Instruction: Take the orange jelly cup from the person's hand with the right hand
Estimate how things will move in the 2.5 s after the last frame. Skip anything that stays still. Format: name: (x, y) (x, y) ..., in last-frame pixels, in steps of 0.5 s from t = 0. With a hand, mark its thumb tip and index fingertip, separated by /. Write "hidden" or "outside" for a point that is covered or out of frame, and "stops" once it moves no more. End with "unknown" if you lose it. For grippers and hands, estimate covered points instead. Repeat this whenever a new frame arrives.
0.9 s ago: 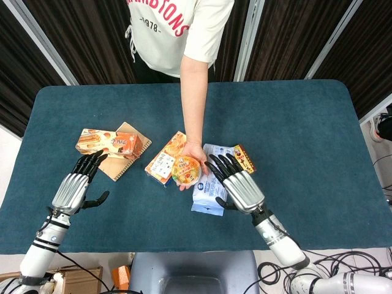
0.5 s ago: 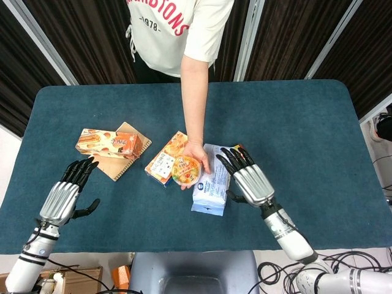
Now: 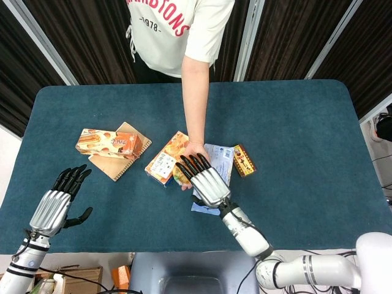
orange jelly cup: (186, 171) (186, 172) (195, 169) (219, 166) (284, 173) (284, 192)
left robot hand: (92, 208)/(91, 170) (85, 209)/(84, 171) (79, 210)/(77, 172) (73, 215)/(71, 177) (69, 235)/(71, 199) (72, 239)/(73, 204)
right robot hand: (192, 196)/(176, 164) (181, 187)/(167, 157) (187, 180)/(179, 154) (209, 174)/(205, 152) (272, 181)/(271, 159) (275, 200)/(269, 173)

